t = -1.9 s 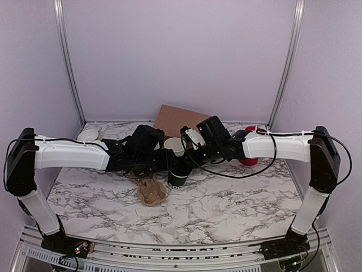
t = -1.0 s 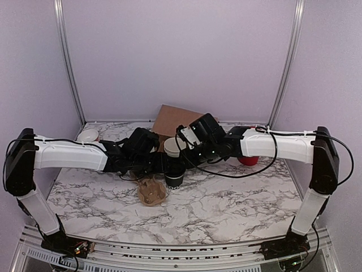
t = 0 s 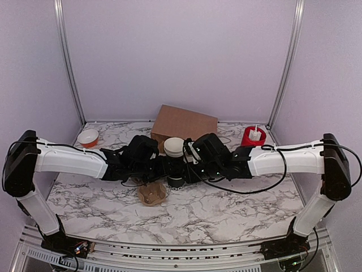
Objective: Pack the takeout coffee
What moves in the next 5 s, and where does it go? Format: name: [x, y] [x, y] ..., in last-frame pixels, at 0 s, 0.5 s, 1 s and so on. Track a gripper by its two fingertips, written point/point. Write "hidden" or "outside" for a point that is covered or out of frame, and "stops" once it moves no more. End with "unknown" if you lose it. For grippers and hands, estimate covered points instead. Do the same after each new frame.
robot's left gripper: [164, 173]/[175, 169] [164, 173]/[175, 168] [164, 173]/[175, 168] [167, 165]/[178, 161] [160, 163]/[172, 159] [164, 155]/[178, 155] [168, 161]/[180, 161] [165, 165]/[176, 162] [165, 169]/[176, 165] stops
robot's right gripper: [180, 174]/[188, 172] [180, 174]/[189, 173] [187, 185]/[196, 183] [182, 172]/[191, 171] [182, 171]/[191, 170] [182, 169]/[191, 167] [188, 164]/[195, 164] [187, 162]/[192, 162] [182, 158]/[187, 157] [190, 156]/[196, 155] [186, 172]/[192, 171]

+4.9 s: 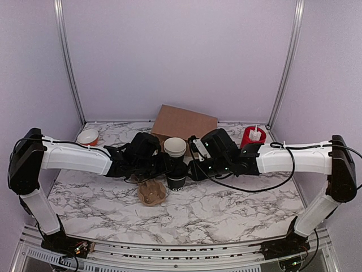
robot's right gripper: [186, 172]/[192, 171] [186, 174]/[191, 173] [186, 174]/[191, 173] [185, 173]/[191, 171] [185, 173]/[190, 171] [190, 186]/[196, 185] [196, 186]/[202, 184] [186, 170]/[194, 169] [186, 173]/[193, 172] [183, 173]/[191, 172] [186, 174]/[194, 172]

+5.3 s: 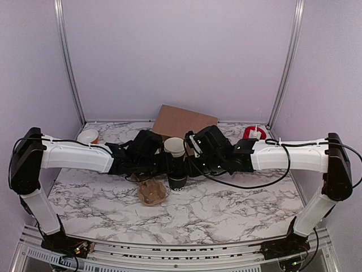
robot's left gripper: [165, 168]/[177, 165] [157, 160]/[171, 156] [155, 174]/[167, 170] [161, 173]/[170, 169] [160, 174]/[168, 170] [162, 174]/[169, 171] [165, 175]/[170, 172] [167, 174]/[172, 171] [168, 174]/[173, 172] [166, 180]/[174, 178] [158, 163]/[166, 160]

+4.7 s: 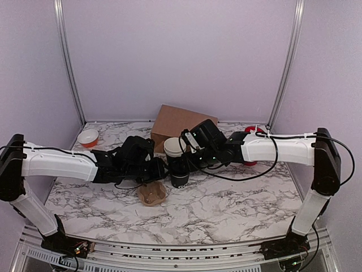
robot's left gripper: [161, 173]/[170, 170] [162, 164]/[170, 162] [164, 167]/[170, 165] [165, 168]/[170, 166] [168, 173]/[173, 172] [164, 172]/[170, 170] [166, 166]/[173, 164] [168, 169]/[174, 167] [171, 172]/[176, 170] [173, 181]/[178, 180] [165, 172]/[170, 170]
robot's right gripper: [180, 166]/[190, 163] [181, 166]/[190, 163] [181, 166]/[189, 163] [182, 165]/[189, 163] [182, 166]/[190, 164] [183, 166]/[192, 164] [188, 167]/[197, 165] [189, 169]/[196, 168] [190, 166]/[196, 165] stops

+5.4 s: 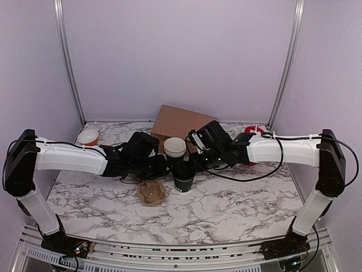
black lidded coffee cup: [183, 177] [183, 177] [185, 177] [186, 178] [188, 178] stops
robot's left gripper: [166, 171]/[171, 169] [169, 172]/[173, 170] [171, 171]/[175, 170] [172, 173]/[176, 172] [176, 177]/[180, 176] [171, 179]/[177, 177] [166, 171]/[172, 170] [172, 170]/[177, 168] [172, 172]/[177, 171] [174, 174]/[179, 172] [178, 178]/[182, 177]

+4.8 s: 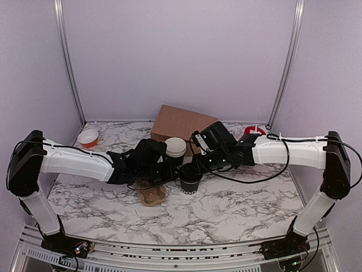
robot's left gripper: [176, 176]/[180, 174] [178, 179]/[183, 178] [172, 180]/[177, 179] [171, 170]/[177, 168] [175, 172]/[180, 171] [176, 173]/[180, 172] [179, 178]/[182, 177] [178, 179]/[182, 178] [173, 176]/[178, 175] [173, 169]/[178, 167] [176, 168]/[181, 167]
robot's right gripper: [191, 167]/[198, 166] [189, 165]/[196, 164] [190, 165]/[198, 163] [192, 161]/[201, 159] [197, 169]/[204, 167] [196, 169]/[201, 168] [193, 166]/[198, 165] [192, 165]/[197, 164] [193, 166]/[200, 164] [196, 163]/[204, 161] [199, 176]/[206, 175]

